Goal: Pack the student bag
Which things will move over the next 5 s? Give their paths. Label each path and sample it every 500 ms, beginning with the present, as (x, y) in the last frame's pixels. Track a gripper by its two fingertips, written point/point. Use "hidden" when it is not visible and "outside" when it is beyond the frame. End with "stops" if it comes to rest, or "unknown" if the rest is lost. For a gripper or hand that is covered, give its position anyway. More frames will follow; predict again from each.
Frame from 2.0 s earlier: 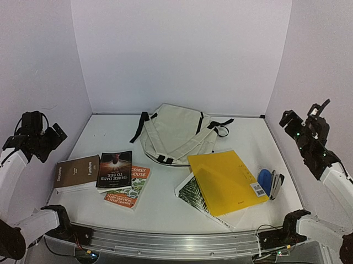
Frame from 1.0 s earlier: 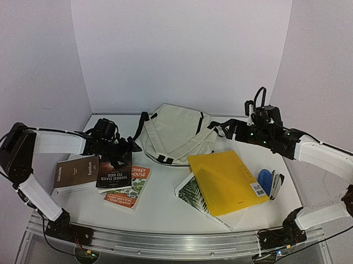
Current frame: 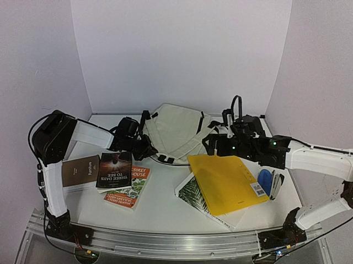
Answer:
cream backpack: (178, 135) (175, 138) (173, 141) (171, 142) (169, 142) (167, 137) (163, 121) (172, 110) (188, 133) (194, 144) (194, 144)
robot's left gripper: (157, 152)/(157, 152) (156, 132)/(156, 131) (150, 127)/(150, 126) (148, 126)/(149, 125) (147, 126)/(148, 125) (146, 124)/(147, 123) (107, 91)/(120, 77) (113, 100)/(129, 87) (130, 127)/(147, 116) (133, 144)/(147, 131) (144, 158)/(153, 147)
robot's right gripper: (204, 141)/(225, 140) (173, 142)/(196, 131) (149, 152)/(169, 135) (151, 152)/(171, 136) (155, 148)/(175, 132) (160, 141)/(162, 139) (169, 104)/(171, 103) (200, 102)/(201, 103) (220, 125)/(226, 131) (236, 105)/(252, 113) (183, 142)/(196, 137)

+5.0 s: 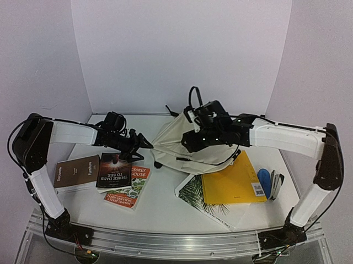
cream backpack: (194, 144) (194, 144) (194, 144) (194, 144) (193, 143) (189, 143) (183, 147) stops
robot's left gripper: (144, 158)/(153, 147) (151, 163)/(158, 154) (154, 164)/(160, 156) (159, 161)/(160, 159) (159, 157)/(159, 156) (153, 145)/(154, 144) (147, 152)/(148, 152) (148, 149)/(148, 149) stops
robot's right gripper: (183, 142)/(196, 137) (171, 159)/(179, 151) (176, 165)/(181, 160) (179, 157)/(179, 157) (183, 144)/(184, 144) (173, 147)/(185, 141) (162, 162)/(176, 156) (164, 160)/(177, 157) (164, 156)/(177, 154) (164, 161)/(177, 158) (172, 161)/(175, 160)

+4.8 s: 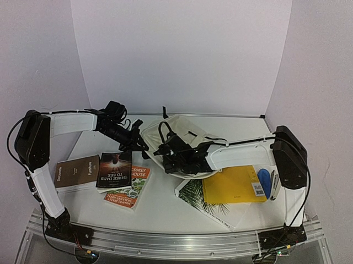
cream backpack: (183, 147) (183, 147) (174, 143) (170, 144) (167, 145) (169, 145) (171, 146) (171, 146) (172, 146) (174, 148) (175, 151)
robot's left gripper: (148, 150)/(148, 149) (146, 149)/(146, 149) (137, 147)/(137, 147) (131, 147)/(132, 146) (136, 137)/(144, 139) (166, 155)/(172, 164) (182, 163)/(188, 173) (185, 160)/(192, 169) (185, 159)/(191, 167) (189, 163)/(190, 163) (177, 165)/(177, 165)
robot's right gripper: (167, 161)/(177, 159) (175, 158)/(175, 158) (189, 154)/(189, 154) (199, 154)/(199, 154) (195, 157)/(195, 157) (194, 157)/(194, 157) (198, 158)/(198, 158) (198, 158)/(198, 158) (198, 158)/(198, 158) (201, 156)/(201, 156) (218, 144)/(218, 144)

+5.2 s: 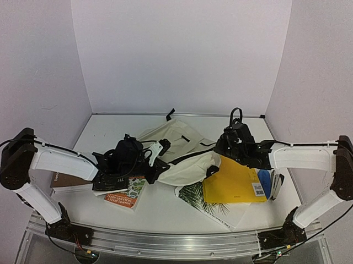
cream backpack: (175, 153) (172, 157) (172, 158) (172, 158) (173, 160) (173, 164) (173, 167) (173, 167) (173, 167) (172, 169) (170, 170)
robot's left gripper: (168, 166)/(168, 167) (161, 164)/(170, 171) (194, 155)/(203, 161) (203, 159)/(207, 162) (202, 163)/(202, 164) (186, 166)/(186, 166) (173, 173)/(177, 177) (198, 158)/(205, 163) (206, 164)/(207, 164) (197, 166)/(198, 166) (186, 168)/(187, 168)
robot's right gripper: (221, 143)/(221, 143) (215, 143)/(215, 143) (216, 145)/(216, 145) (218, 146)/(218, 146) (222, 149)/(222, 149) (221, 147)/(221, 147) (217, 148)/(217, 148) (216, 148)/(216, 148) (218, 149)/(218, 149) (217, 153)/(217, 153) (213, 153)/(213, 153)

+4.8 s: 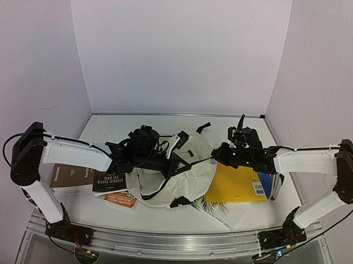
cream backpack: (171, 170) (169, 171) (167, 172) (164, 172) (162, 169) (163, 165) (164, 160) stops
yellow folder: (229, 176) (233, 178) (237, 184) (238, 185) (238, 184) (238, 183) stops
robot's left gripper: (190, 168)/(190, 168) (184, 170)/(185, 171) (176, 178)/(177, 178) (171, 180)/(171, 180) (171, 173)/(172, 174) (171, 170)/(171, 170) (187, 154)/(187, 154) (183, 151)/(191, 151) (168, 159)/(176, 162) (169, 164)/(175, 166) (171, 164)/(172, 164)
robot's right gripper: (214, 153)/(214, 153) (212, 153)/(212, 153) (211, 157)/(211, 157) (207, 155)/(207, 155) (204, 147)/(204, 147) (199, 146)/(200, 146) (227, 122)/(241, 130) (230, 136)/(242, 147) (229, 140)/(240, 151) (228, 142)/(240, 153) (225, 145)/(237, 155)

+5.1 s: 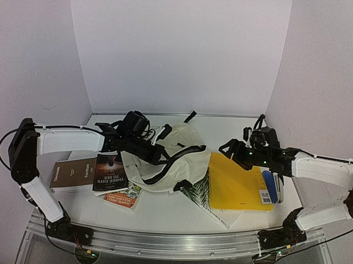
cream backpack: (164, 159) (164, 158) (164, 155) (163, 138) (164, 135) (166, 139) (167, 141) stops
black Three Days to See book: (111, 174) (111, 174) (111, 174) (111, 175) (110, 180) stops
robot's left gripper: (171, 162)/(171, 162) (163, 151)/(164, 151) (159, 145)/(160, 145) (135, 118)/(135, 118) (121, 110)/(122, 110) (123, 124)/(124, 124) (123, 133)/(123, 132) (127, 138)/(130, 136) (121, 133)/(129, 127) (125, 135)/(134, 129) (147, 154)/(157, 148)
robot's right gripper: (220, 149)/(232, 158) (190, 158)/(204, 161) (184, 168)/(187, 168) (199, 141)/(199, 141) (220, 130)/(220, 130) (219, 135)/(219, 135) (220, 135)/(221, 135) (226, 121)/(237, 126) (239, 138)/(254, 147) (250, 152)/(266, 163) (250, 160)/(264, 167)

